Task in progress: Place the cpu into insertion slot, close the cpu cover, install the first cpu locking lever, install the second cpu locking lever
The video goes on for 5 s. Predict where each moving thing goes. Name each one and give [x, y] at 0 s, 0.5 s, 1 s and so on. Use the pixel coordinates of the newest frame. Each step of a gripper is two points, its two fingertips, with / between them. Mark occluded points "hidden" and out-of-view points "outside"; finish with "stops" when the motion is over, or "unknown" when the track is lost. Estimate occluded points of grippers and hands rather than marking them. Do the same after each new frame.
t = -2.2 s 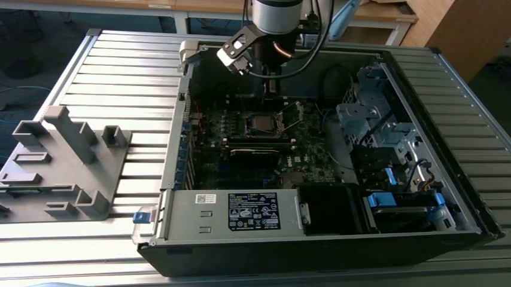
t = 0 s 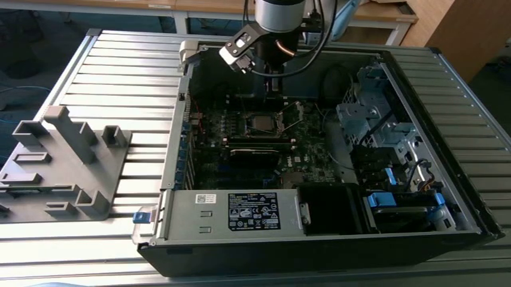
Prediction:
gripper: [271, 104]/[271, 104] [272, 104]/[272, 104] [272, 104]/[272, 104] [275, 104]/[275, 104] [277, 104]/[277, 104] [277, 103]/[277, 103] [279, 103]/[279, 103] [284, 103]/[284, 103] [289, 103]/[289, 103] [294, 103]/[294, 103] [299, 103]/[299, 103]

